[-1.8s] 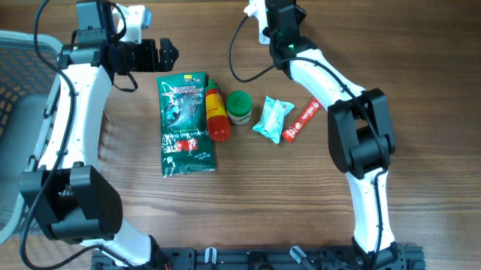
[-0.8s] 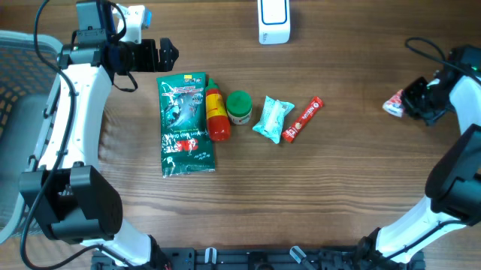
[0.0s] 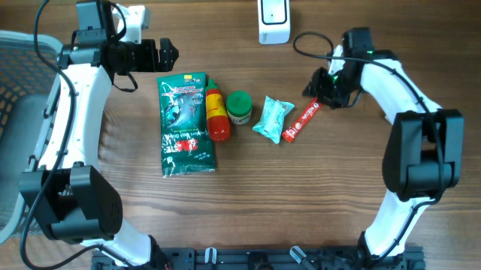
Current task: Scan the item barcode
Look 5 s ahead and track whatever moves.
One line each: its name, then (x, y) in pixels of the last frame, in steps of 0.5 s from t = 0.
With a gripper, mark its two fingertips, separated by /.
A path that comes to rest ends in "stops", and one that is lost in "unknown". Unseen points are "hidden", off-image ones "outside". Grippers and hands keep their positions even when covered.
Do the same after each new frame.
long red stick sachet: (302, 119) (303, 120) (304, 117) (282, 109) (287, 108) (298, 112) (297, 113) (301, 114) (301, 114) (291, 101) (294, 102)
robot's right gripper: (304, 93)/(317, 99) (306, 115)/(311, 118) (310, 112)/(311, 112) (291, 97)/(291, 97) (302, 106)/(308, 107) (295, 107)/(306, 109) (293, 122)/(300, 121) (295, 121)/(303, 120) (300, 122)/(301, 121) (293, 104)/(293, 104) (297, 115)/(298, 115)

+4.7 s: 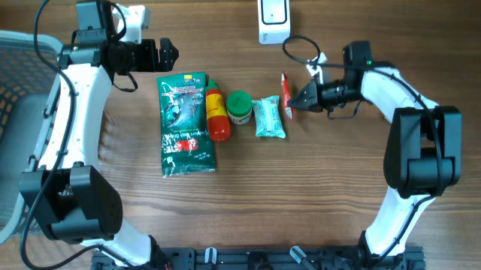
long red stick sachet: (286, 95) (298, 107) (304, 109) (304, 109) (306, 110) (317, 118) (322, 121) (320, 118) (319, 104) (322, 105) (316, 103)
robot's right gripper: (289, 104)/(289, 104) (301, 115)/(305, 118) (300, 92)/(306, 92) (300, 91)/(307, 89) (286, 87)/(291, 85) (323, 105)/(329, 105) (309, 137)/(315, 137) (298, 121)/(304, 121) (329, 95)/(347, 96) (326, 113)/(338, 110) (324, 114)/(324, 114)

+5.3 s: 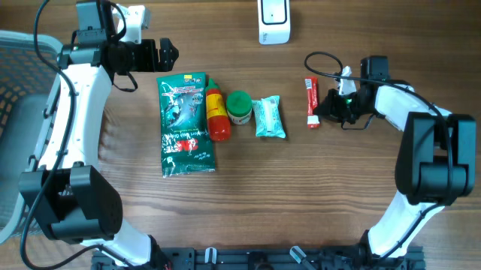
long red stick sachet: (312, 102) (314, 62) (317, 40) hidden (292, 9) (292, 11) (333, 48) (388, 99) (406, 118) stops
light teal wipes packet: (268, 117) (268, 117) (268, 117) (268, 117) (268, 117) (268, 117) (268, 117) (268, 117) (273, 116) (280, 115) (296, 100)
robot's right gripper: (315, 112)/(316, 113) (315, 75)/(315, 75) (314, 69)/(315, 69) (312, 17)/(312, 16) (304, 7)/(304, 7) (302, 16)/(302, 16) (320, 36)/(320, 36) (399, 112)/(419, 127) (282, 87)/(293, 90) (263, 126)/(263, 125) (324, 76)/(345, 80)

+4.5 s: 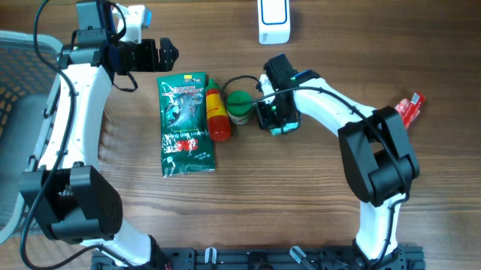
light teal wipes packet: (280, 115) (296, 100) (290, 100) (294, 87) (315, 45) (314, 14) hidden (304, 52) (304, 52) (303, 63) (302, 85)
robot's left gripper: (144, 53)/(177, 53) (144, 53)/(177, 53) (144, 53)/(177, 53) (144, 53)/(177, 53) (144, 53)/(177, 53) (144, 53)/(177, 53) (144, 53)/(177, 53) (144, 53)/(177, 53) (144, 47)/(177, 48) (164, 47)/(195, 45) (266, 73)/(271, 71)
robot's right gripper: (263, 126)/(263, 125) (324, 76)/(345, 80) (301, 87)/(315, 90) (301, 93)/(301, 93) (311, 46)/(311, 46) (337, 13)/(338, 13) outside (290, 21)/(290, 21) (299, 37)/(307, 38) (296, 67)/(304, 67) (343, 34)/(359, 40)

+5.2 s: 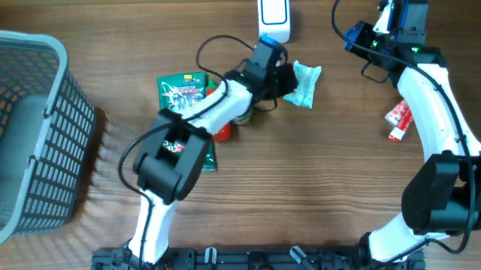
light teal wipes packet: (302, 85) (303, 79) (300, 80) (298, 80) (296, 80) (295, 80) (290, 78) (297, 64) hidden hidden hidden
robot's left gripper: (296, 81)/(296, 81) (304, 96)/(304, 96) (262, 73)/(263, 73) (261, 72)/(262, 71) (271, 75)/(271, 75) (289, 80)/(289, 80) (285, 78)/(285, 78) (198, 37)/(204, 34) (168, 59)/(195, 41) stops
robot's right gripper: (347, 35)/(361, 42) (347, 38)/(361, 44) (319, 27)/(334, 28) (307, 59)/(317, 59) (304, 77)/(311, 80) (301, 77)/(309, 80) (292, 77)/(294, 78) (309, 53)/(311, 54) (323, 27)/(325, 26) outside outside

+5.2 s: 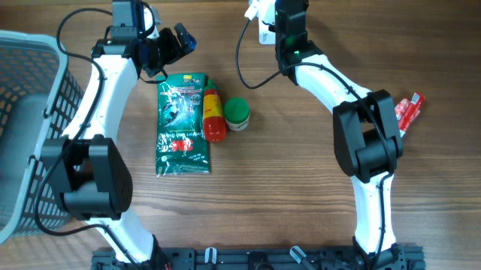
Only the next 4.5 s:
small jar with green lid: (237, 114) (237, 114) (237, 114) (237, 114) (236, 114) (234, 117) (232, 137) (232, 137) (234, 133) (238, 120)
robot's right gripper: outside outside (405, 93)/(419, 102) (244, 69)/(277, 52) (215, 118)/(236, 98) (224, 116)/(246, 95) (219, 126)/(241, 105) (217, 139)/(241, 117) (225, 143)/(244, 127) (242, 90)/(261, 85)

